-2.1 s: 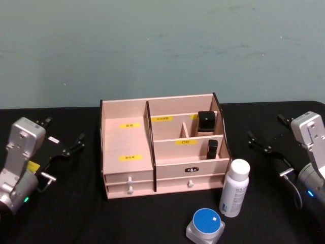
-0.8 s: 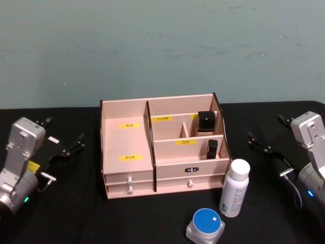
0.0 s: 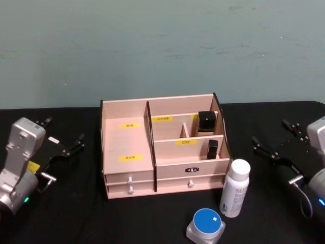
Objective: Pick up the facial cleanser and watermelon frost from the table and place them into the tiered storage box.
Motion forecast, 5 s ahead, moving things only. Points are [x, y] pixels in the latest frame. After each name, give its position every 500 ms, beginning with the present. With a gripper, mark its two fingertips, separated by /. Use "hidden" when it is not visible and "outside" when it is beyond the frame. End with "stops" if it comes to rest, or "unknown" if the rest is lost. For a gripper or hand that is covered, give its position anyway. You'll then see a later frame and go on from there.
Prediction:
robot's right gripper: [257, 137]/[286, 121] [265, 135]/[297, 118] [271, 146]/[305, 126] [248, 169]/[280, 146] [245, 182]/[274, 163] [235, 190]/[263, 171] [225, 191]/[251, 172] [220, 187]/[246, 169] [217, 182]/[242, 164] [219, 180]/[240, 165] [222, 177]/[237, 166]

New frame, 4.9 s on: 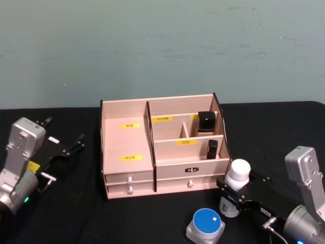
white plastic bottle: [235, 189] [222, 163] [208, 137] [195, 116] [183, 113] [178, 109] [175, 110] [172, 111] [171, 115] [170, 119] [169, 121]
robot's right gripper: [222, 178]/[237, 167] [218, 158]/[234, 146] [192, 123]/[208, 109] [180, 106]/[195, 93] [168, 105]/[182, 93] [163, 101]/[177, 89] [160, 100]/[174, 88] [157, 104]/[171, 92] [159, 108]/[172, 96] [158, 114]/[171, 102] [157, 116]/[171, 103]

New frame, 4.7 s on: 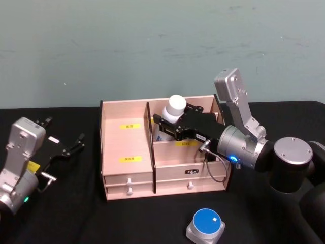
robot's right gripper: [158, 115]/[171, 103] [155, 116]/[174, 99] [159, 101]/[182, 79] [179, 123]/[204, 98] [198, 156]/[224, 131] [205, 181]/[231, 157] [203, 216]/[227, 190] [203, 231]/[225, 203] [203, 230]/[226, 203] [201, 233]/[224, 207] [201, 233]/[225, 208]

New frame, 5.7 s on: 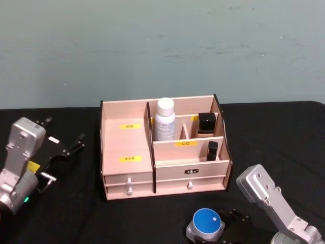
cream jar with blue lid: [206, 228] [206, 228] [206, 228] [206, 228] [206, 227] [207, 226] [207, 226] [207, 226] [206, 226] [200, 218] [182, 198]
robot's right gripper: [199, 237]/[222, 212] [198, 239]/[221, 215] [198, 240]/[221, 216] [196, 239]/[219, 216] [196, 239]/[218, 216] [198, 237]/[216, 218] [197, 237]/[216, 218] [197, 237]/[216, 218] [197, 237]/[216, 218] [191, 230]/[210, 210] [175, 207]/[195, 187]

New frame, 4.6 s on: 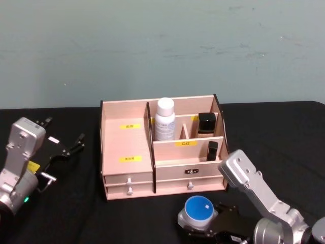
cream jar with blue lid: [198, 216] [178, 194] [161, 179] [147, 169] [133, 159] [131, 155] [130, 152] stops
robot's right gripper: [188, 226]/[208, 206] [170, 203]/[191, 182] [145, 192]/[165, 169] [135, 177]/[154, 155] [125, 171]/[144, 150] [125, 166]/[144, 145] [123, 163]/[142, 143] [122, 163]/[141, 144] [123, 163]/[142, 144] [121, 159]/[144, 137] [119, 150]/[144, 126]

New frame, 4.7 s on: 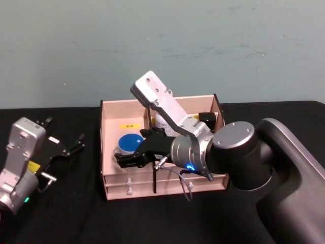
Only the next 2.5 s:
robot's right gripper: [119, 154]/[143, 131] [121, 150]/[148, 125] [138, 173]/[168, 147] [198, 157]/[233, 139] [230, 149]/[265, 136] [236, 144]/[271, 133]

